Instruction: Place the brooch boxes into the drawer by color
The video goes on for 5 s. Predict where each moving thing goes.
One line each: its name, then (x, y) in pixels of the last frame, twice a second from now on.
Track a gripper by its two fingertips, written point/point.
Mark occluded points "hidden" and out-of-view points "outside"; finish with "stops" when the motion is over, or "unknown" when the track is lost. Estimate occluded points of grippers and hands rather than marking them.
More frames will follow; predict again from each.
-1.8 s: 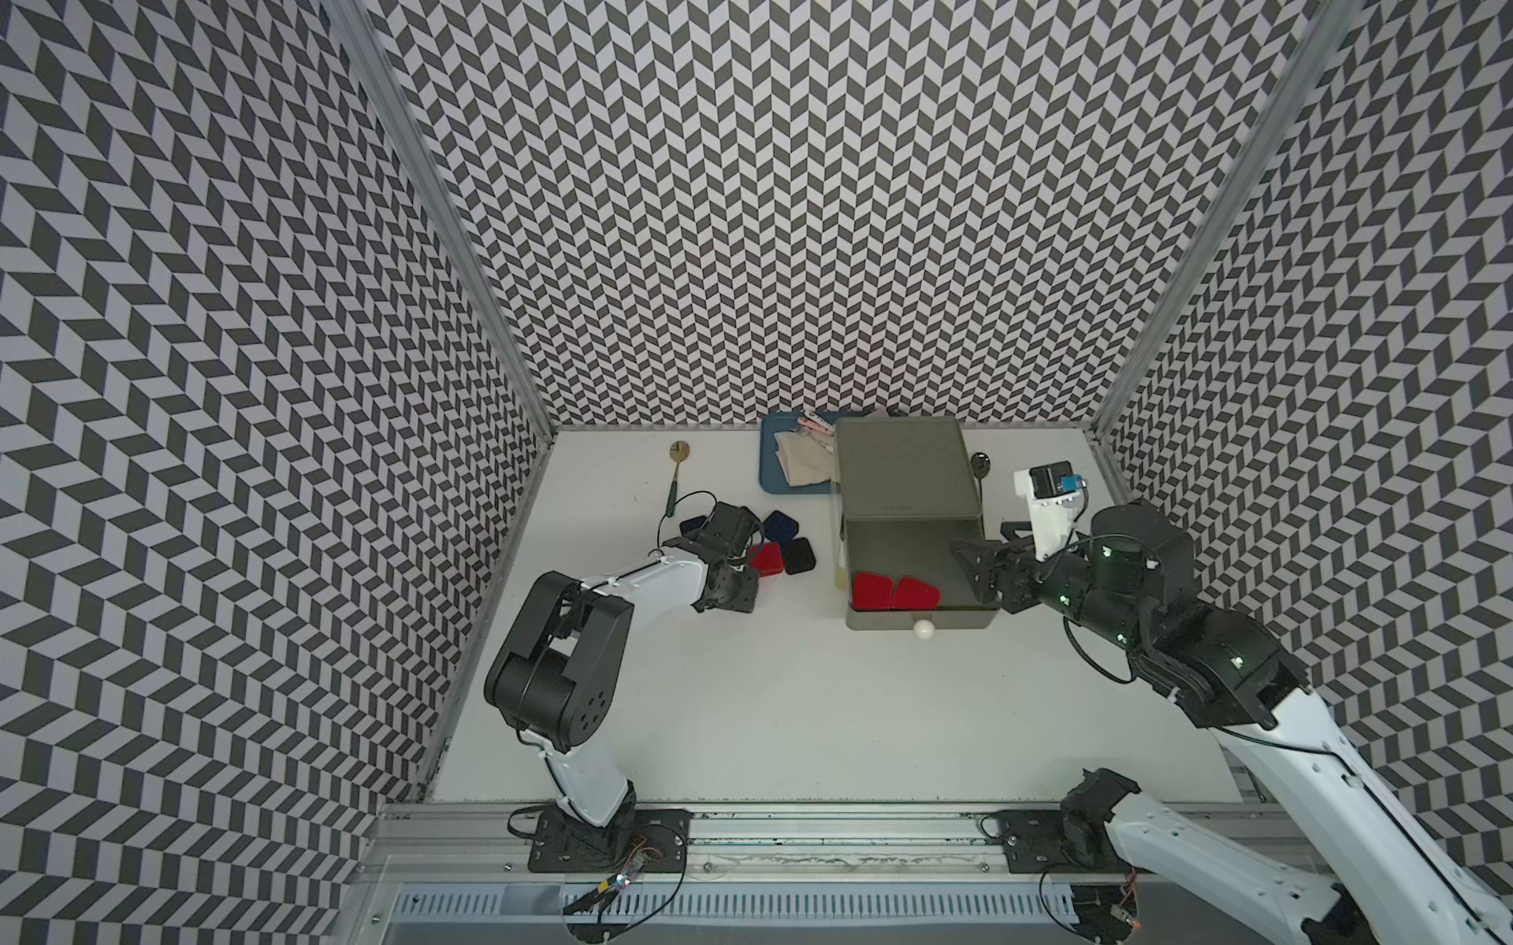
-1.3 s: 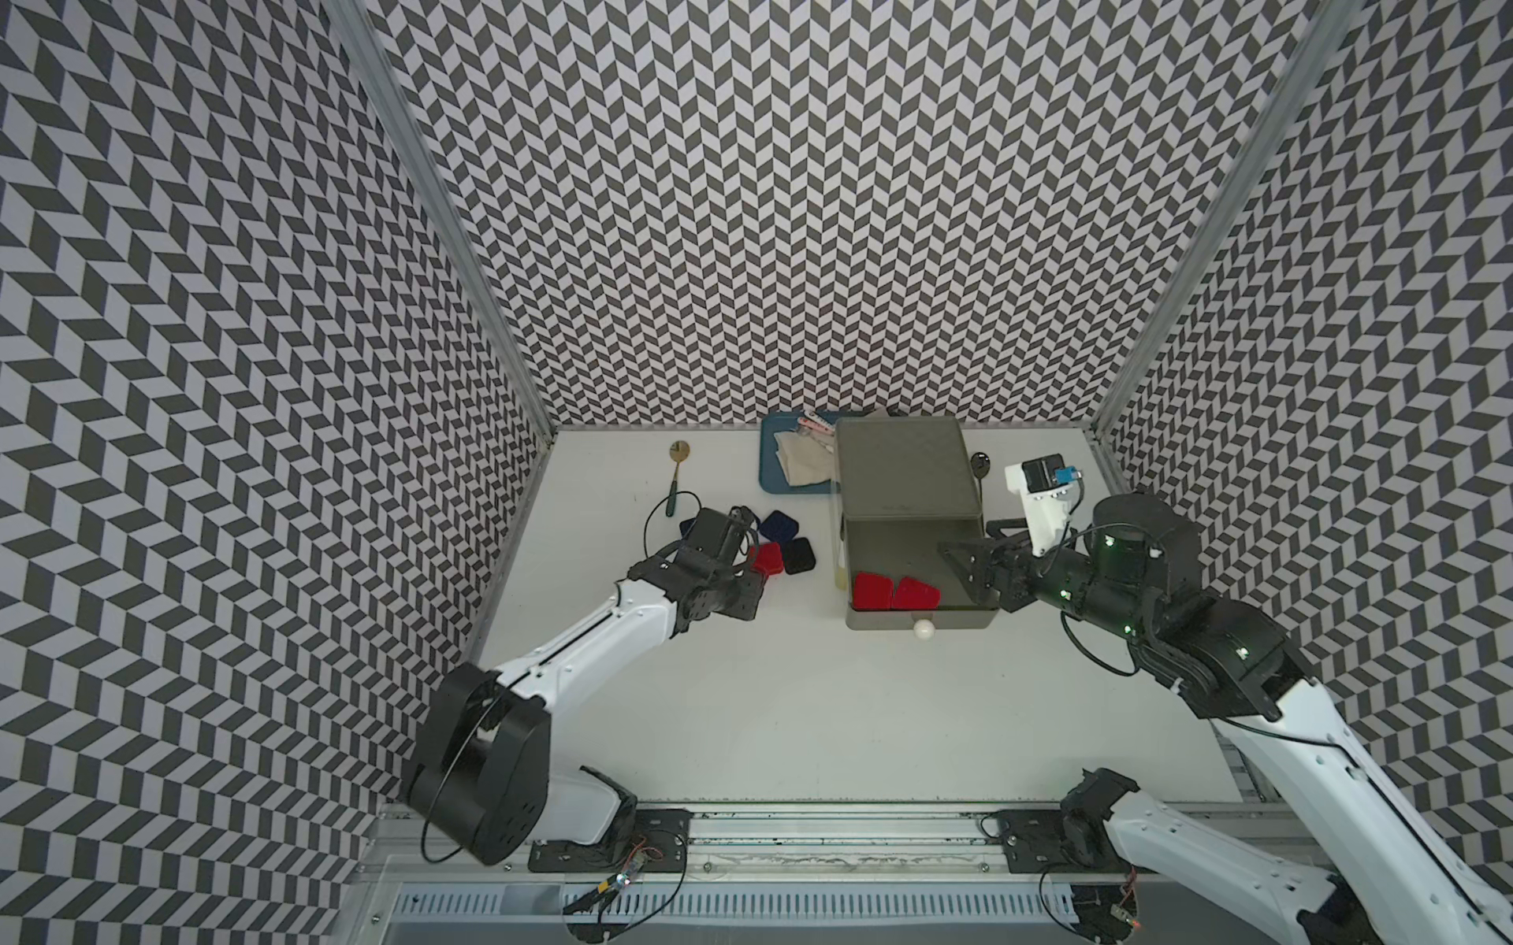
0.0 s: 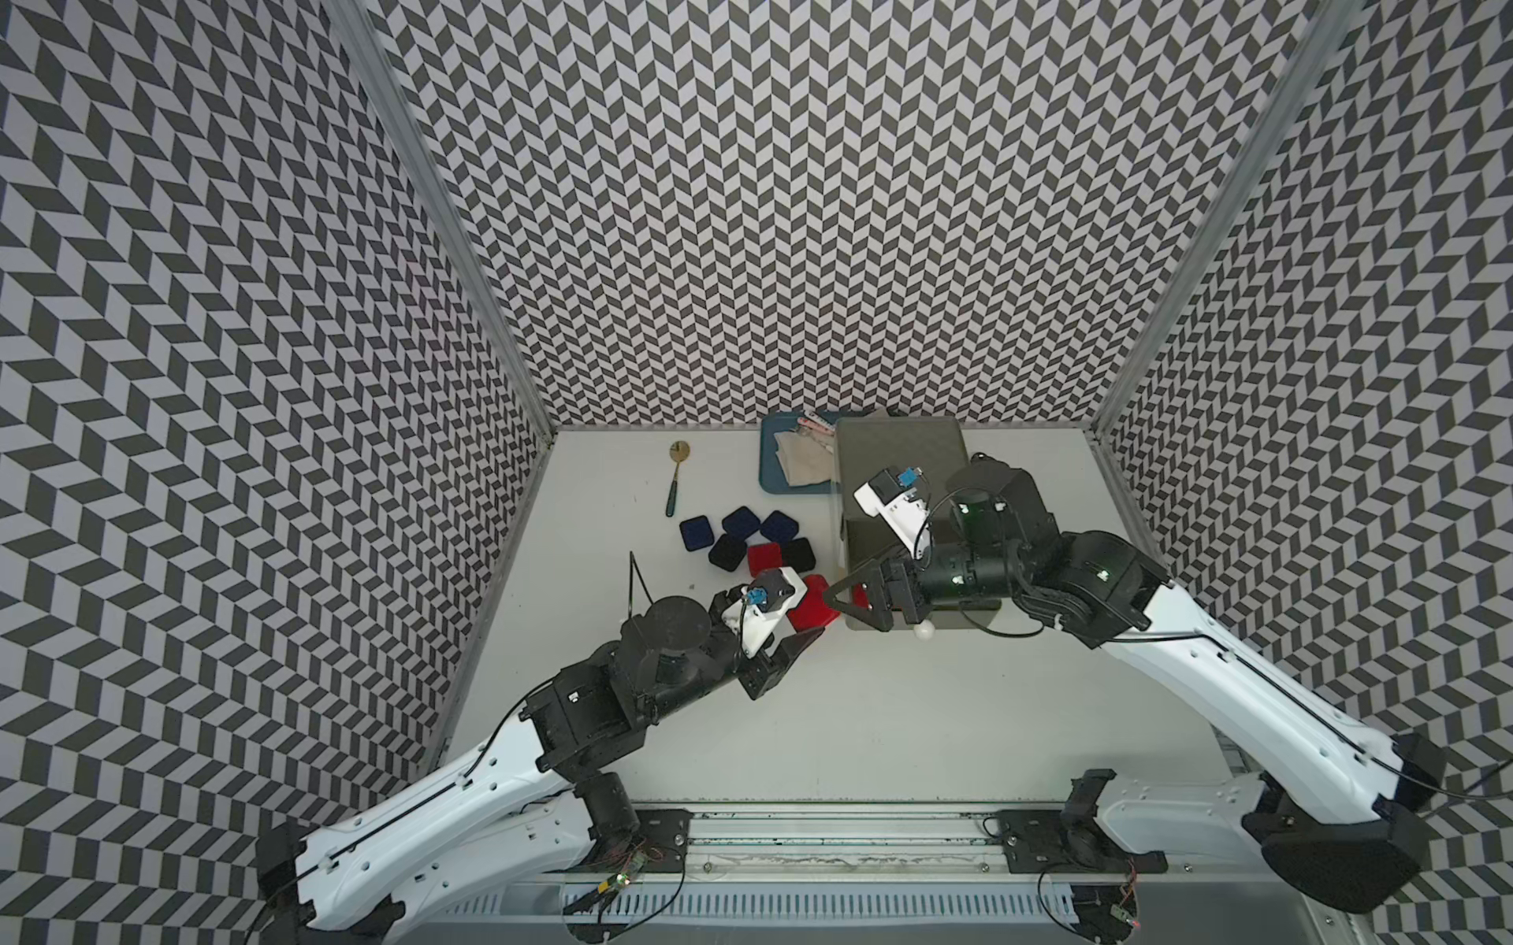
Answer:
red brooch box: (811, 602) (811, 602) (811, 602) (811, 602) (811, 602) (844, 579) (908, 555) (893, 558) (881, 559) (881, 557) (891, 567)
robot's left gripper: (793, 593)/(820, 628) (793, 590)/(819, 625) (794, 590)/(821, 625) (794, 590)/(821, 625) (792, 587)/(819, 622) (765, 560)/(821, 619) (750, 564)/(810, 613) stops
robot's right gripper: (825, 596)/(855, 574) (813, 591)/(840, 573) (810, 590)/(831, 576) (808, 593)/(825, 582) (807, 591)/(817, 585) (863, 558)/(874, 556) (909, 546)/(920, 548) (893, 548)/(903, 551) (883, 542)/(892, 545) (883, 542)/(893, 545) (893, 556)/(903, 558)

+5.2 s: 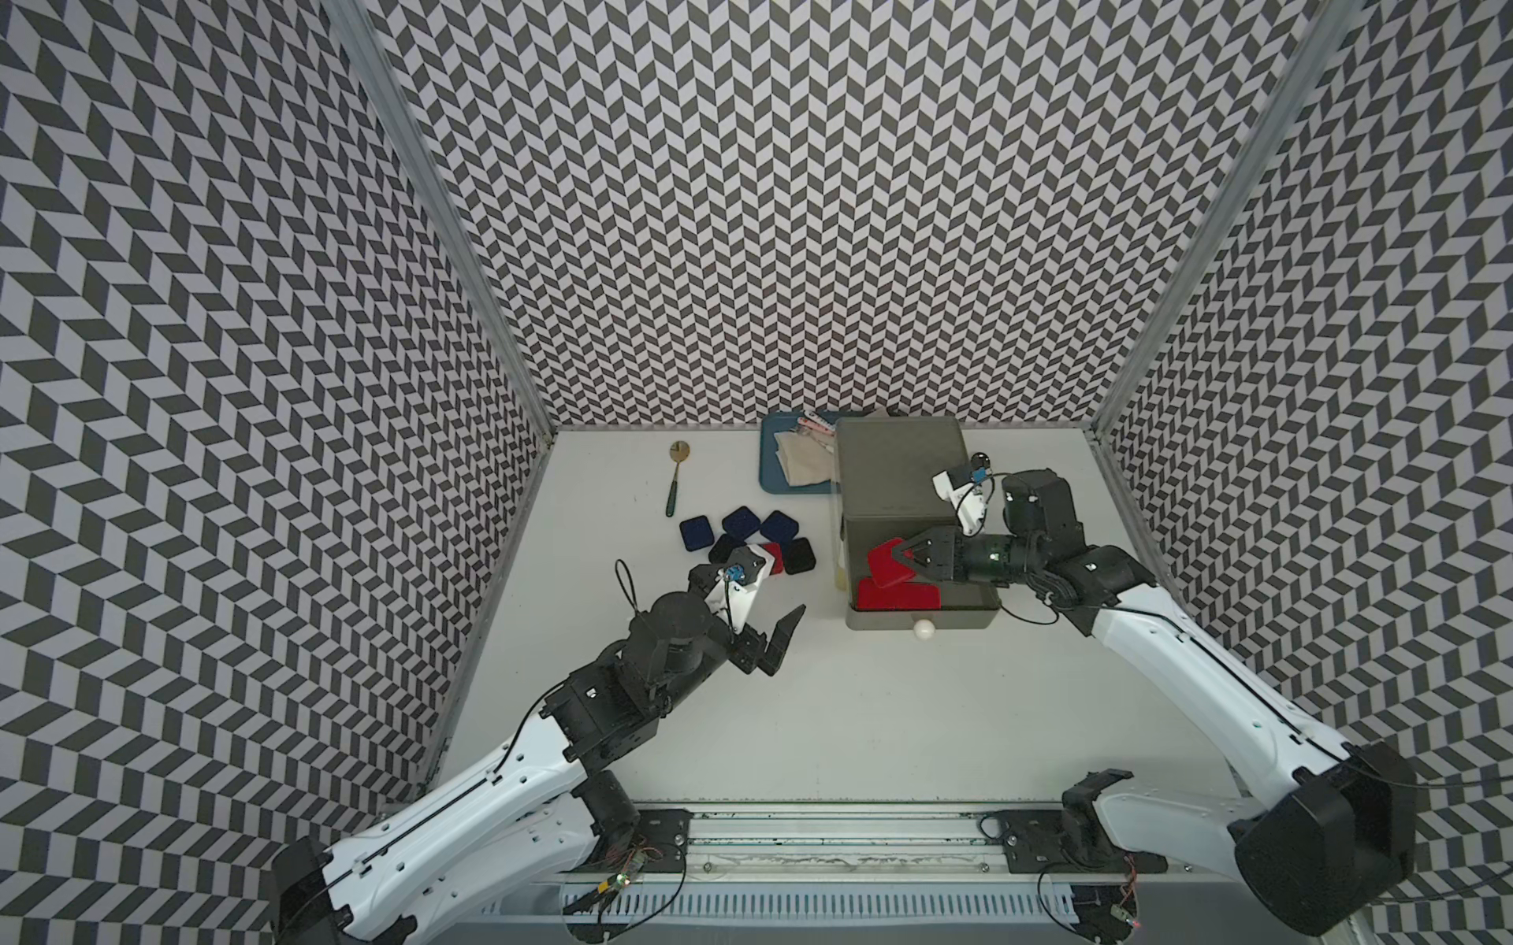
robot's left gripper: (744, 566)/(803, 609) (744, 566)/(802, 608) (746, 567)/(803, 609) (746, 566)/(804, 609) (745, 565)/(802, 607) (742, 564)/(800, 604) (741, 563)/(799, 603) (741, 563)/(798, 602) (739, 562)/(798, 601) (726, 548)/(787, 568) (735, 560)/(788, 552)
robot's right gripper: (893, 552)/(903, 554) (889, 538)/(898, 540) (884, 543)/(893, 545) (880, 541)/(889, 543) (878, 542)/(888, 545) (882, 533)/(919, 536) (920, 534)/(922, 535) (915, 541)/(917, 541) (891, 548)/(893, 548) (895, 519)/(914, 518) (934, 530)/(957, 528)

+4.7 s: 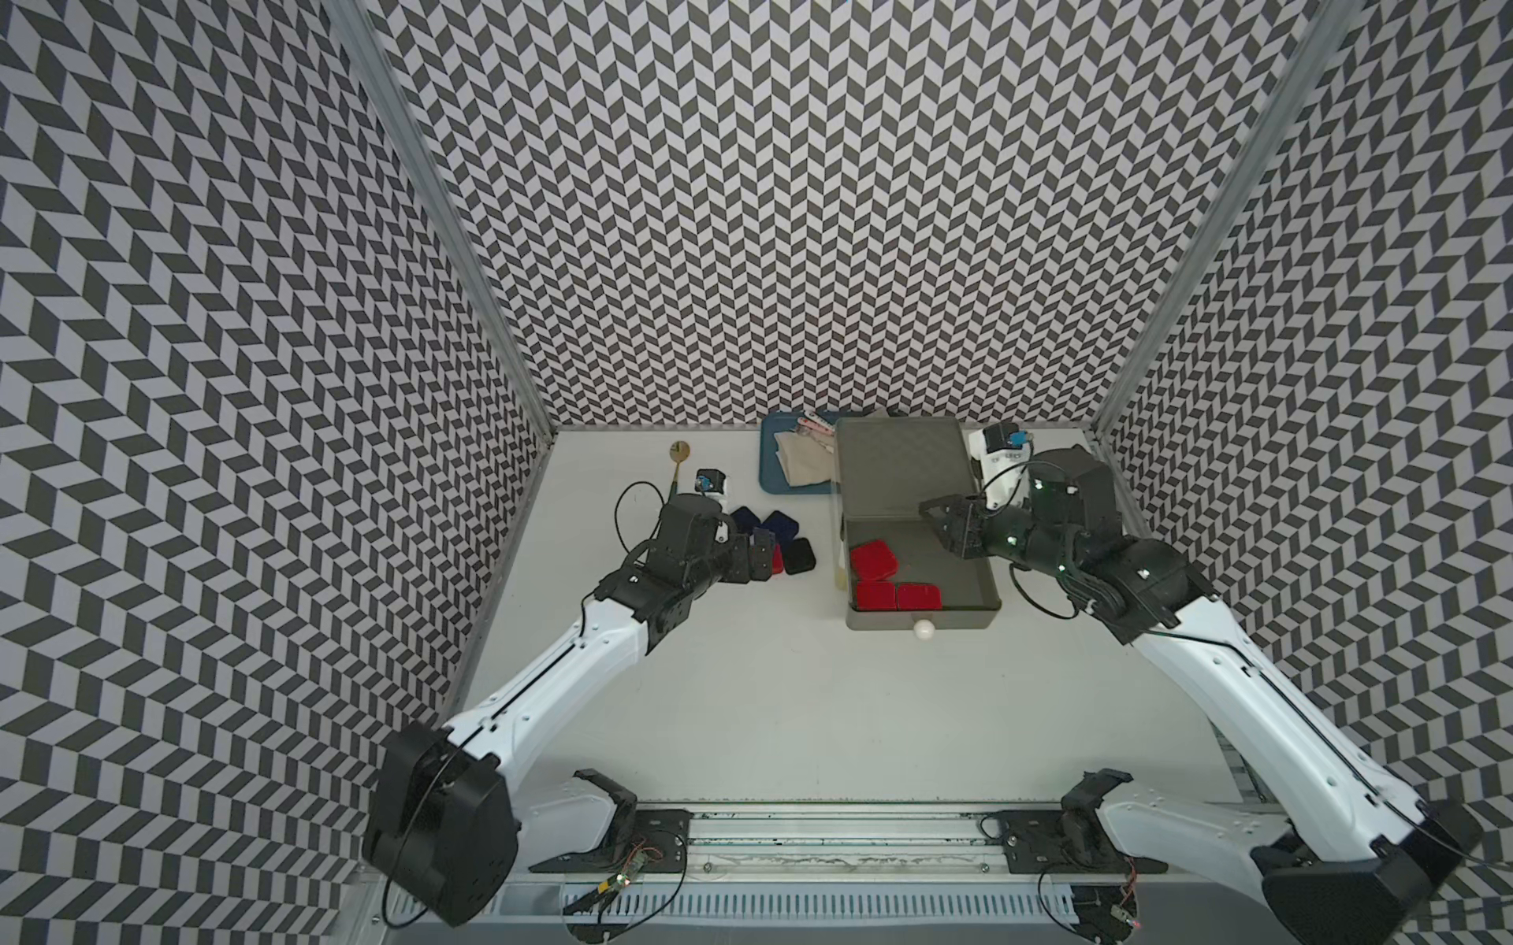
red brooch box: (766, 560) hidden hidden hidden hidden (766, 560) hidden hidden hidden hidden (825, 600)
robot's left gripper: (717, 537)/(776, 540) (739, 567)/(790, 554) (739, 573)/(788, 560) (738, 568)/(784, 555) (737, 566)/(781, 555) (738, 564)/(780, 554) (738, 566)/(774, 558) (736, 563)/(770, 558) (729, 534)/(767, 537) (767, 549)/(803, 578) (807, 591)/(842, 630)
robot's right gripper: (918, 507)/(941, 506) (936, 550)/(959, 548) (944, 555)/(969, 553) (949, 554)/(973, 551) (948, 556)/(973, 554) (950, 559)/(975, 557) (951, 560)/(976, 558) (950, 563)/(975, 560) (940, 541)/(962, 535) (910, 533)/(930, 525) (872, 547)/(899, 533)

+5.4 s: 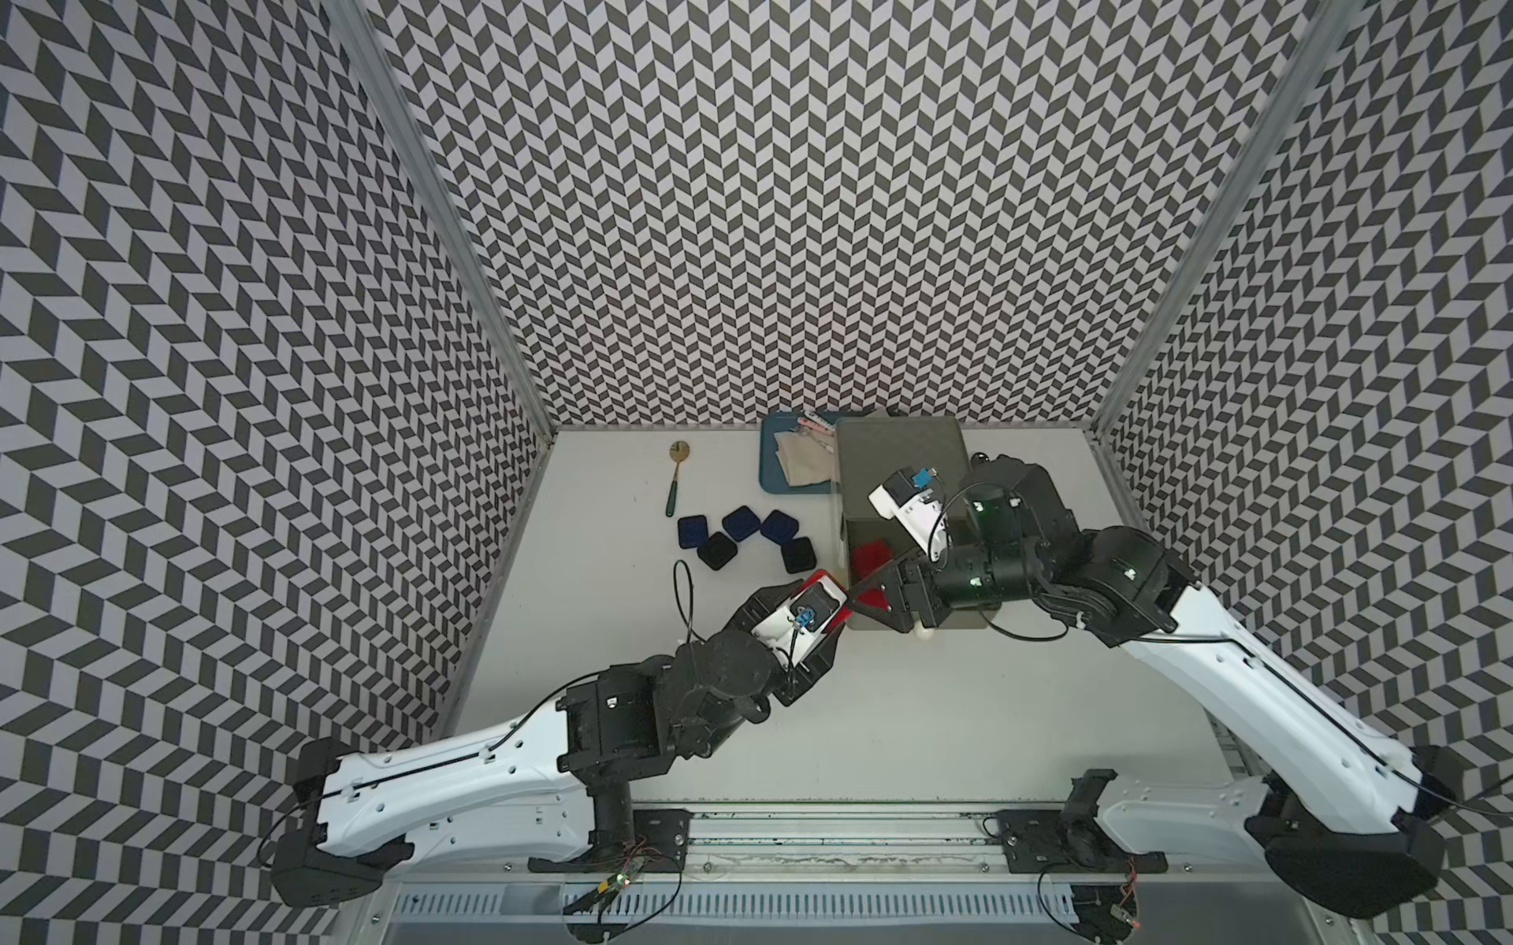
red brooch box: (825, 600) (828, 603) (830, 601) (830, 593) (881, 571) (927, 551) (919, 553) stops
robot's left gripper: (803, 585)/(839, 623) (805, 588)/(841, 627) (805, 589)/(841, 628) (784, 571)/(846, 632) (724, 566)/(797, 610) (720, 576)/(791, 615) (728, 575)/(797, 616) (745, 572)/(811, 617) stops
robot's right gripper: (845, 599)/(872, 580) (828, 603)/(851, 584) (827, 599)/(838, 589) (829, 588)/(839, 581) (925, 547)/(936, 547) (929, 545)/(941, 547) (918, 548)/(930, 550) (915, 544)/(927, 546) (908, 543)/(929, 546) (916, 529)/(947, 532) (950, 531)/(982, 527)

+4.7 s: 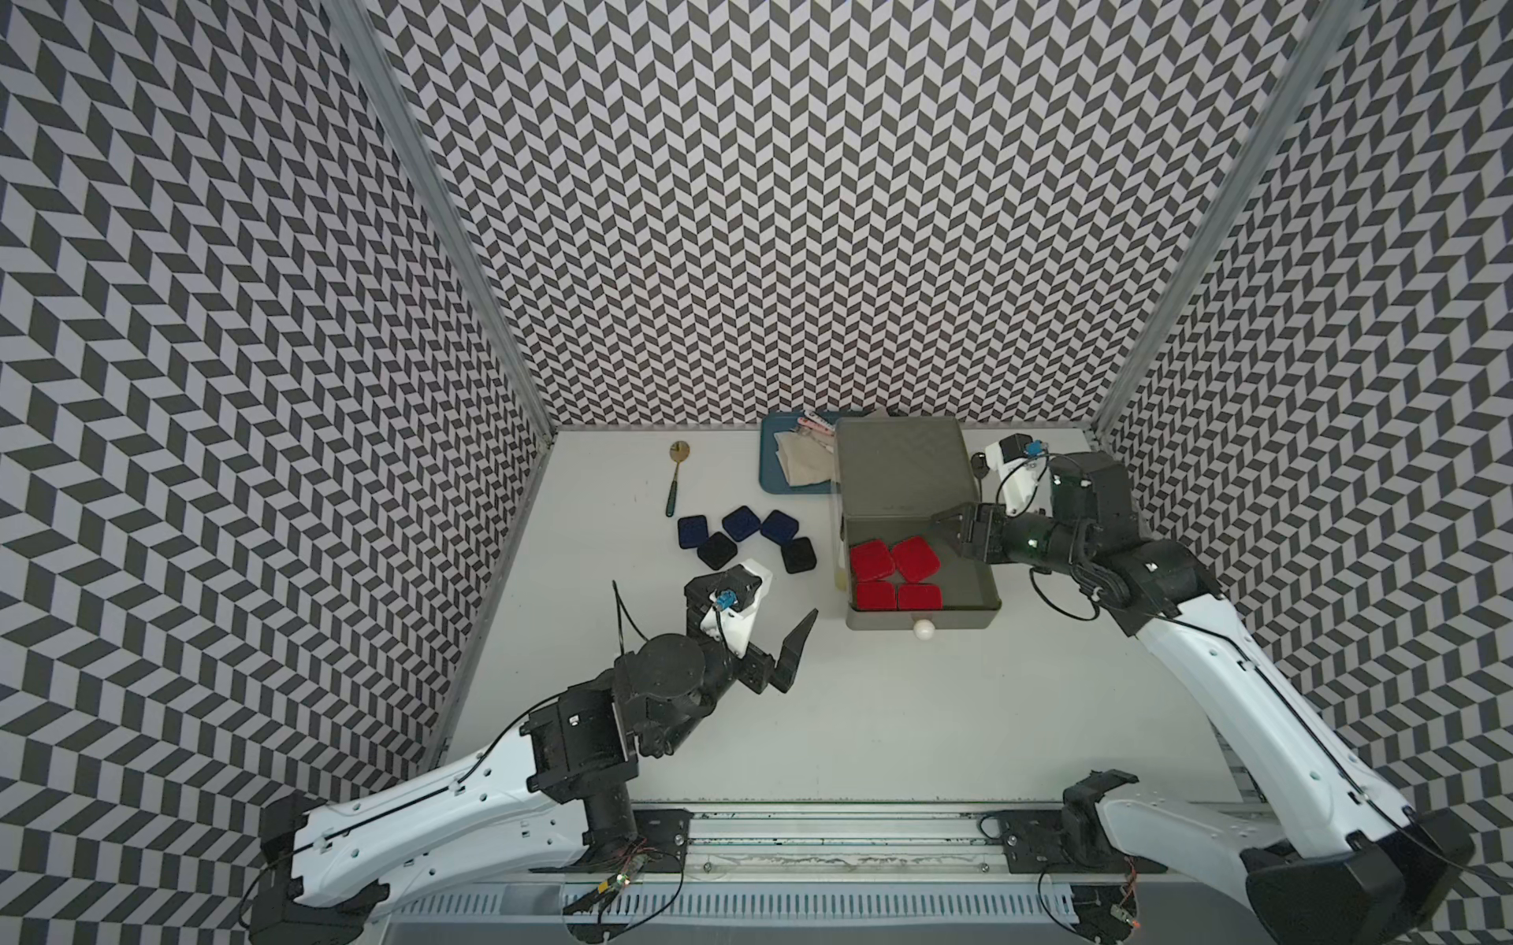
grey drawer with white knob: (920, 574) (920, 574) (920, 574) (920, 574) (920, 574) (919, 569) (916, 545) (910, 518) (908, 503) stops
robot's left gripper: (747, 568)/(814, 612) (738, 565)/(805, 599) (752, 570)/(812, 593) (751, 554)/(803, 573) (752, 555)/(804, 573) (745, 553)/(797, 570) stops
robot's right gripper: (932, 520)/(963, 520) (955, 561)/(987, 554) (931, 633)/(964, 627) (917, 640)/(953, 638) (910, 631)/(938, 629) (911, 632)/(928, 630) (915, 587)/(934, 586) (903, 557)/(920, 557) (897, 543)/(915, 542) (896, 540)/(914, 540) (887, 540)/(926, 537)

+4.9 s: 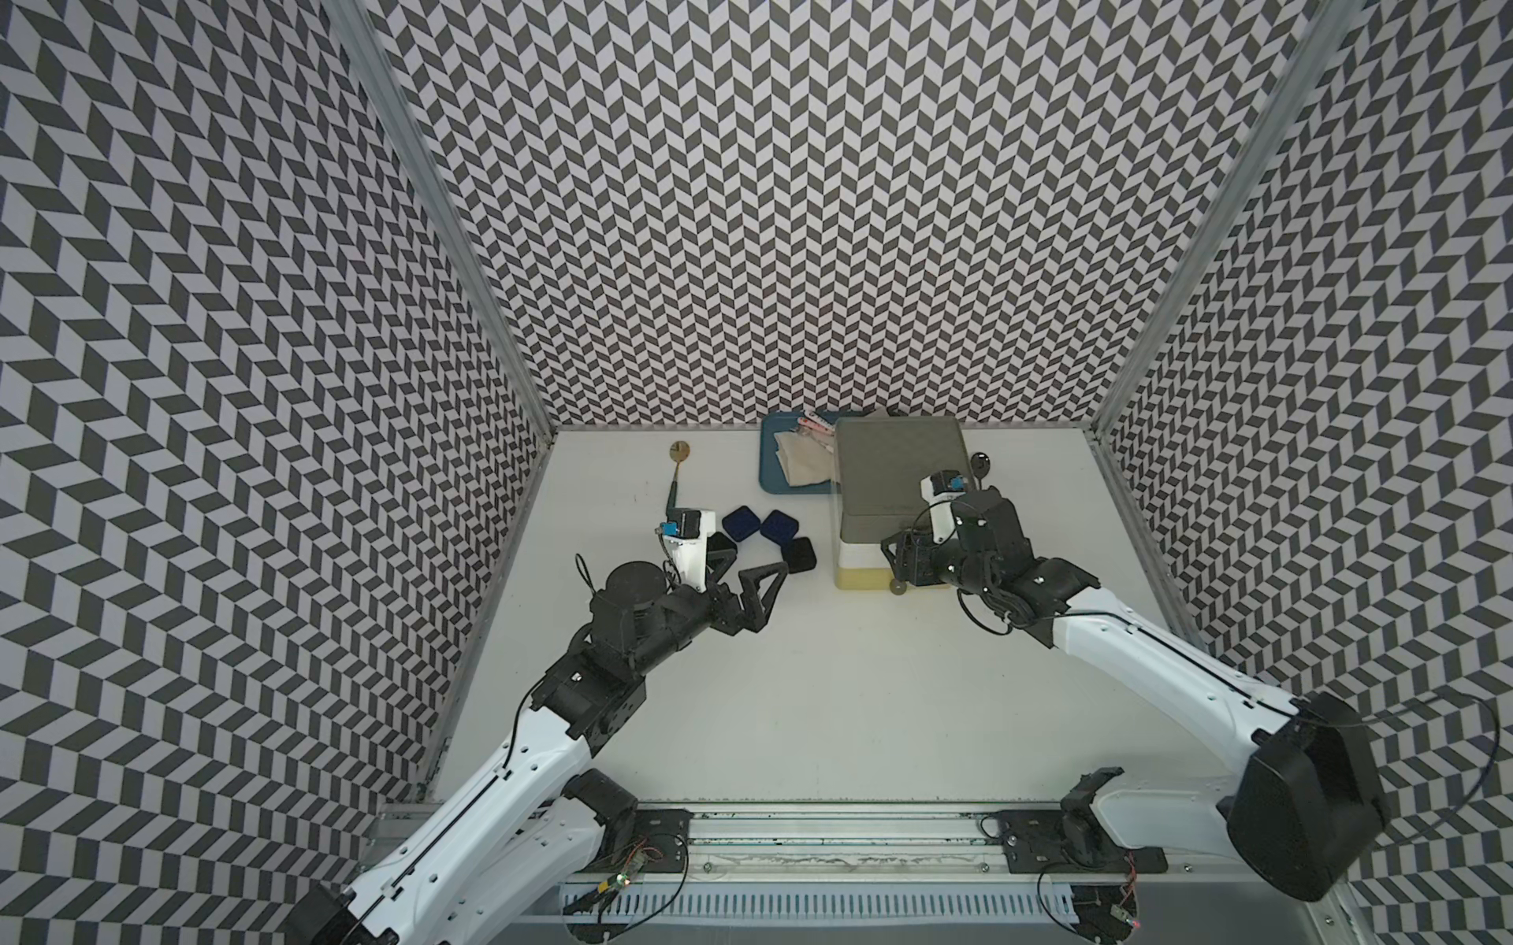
robot's right gripper: (883, 543)/(922, 540) (912, 586)/(949, 585) (900, 592)/(937, 589) (889, 570)/(925, 570) (887, 567)/(921, 567) (894, 564)/(914, 563) (896, 567)/(913, 567) (910, 585)/(920, 585) (908, 600)/(939, 601) (891, 591)/(923, 590) (886, 582)/(917, 580)

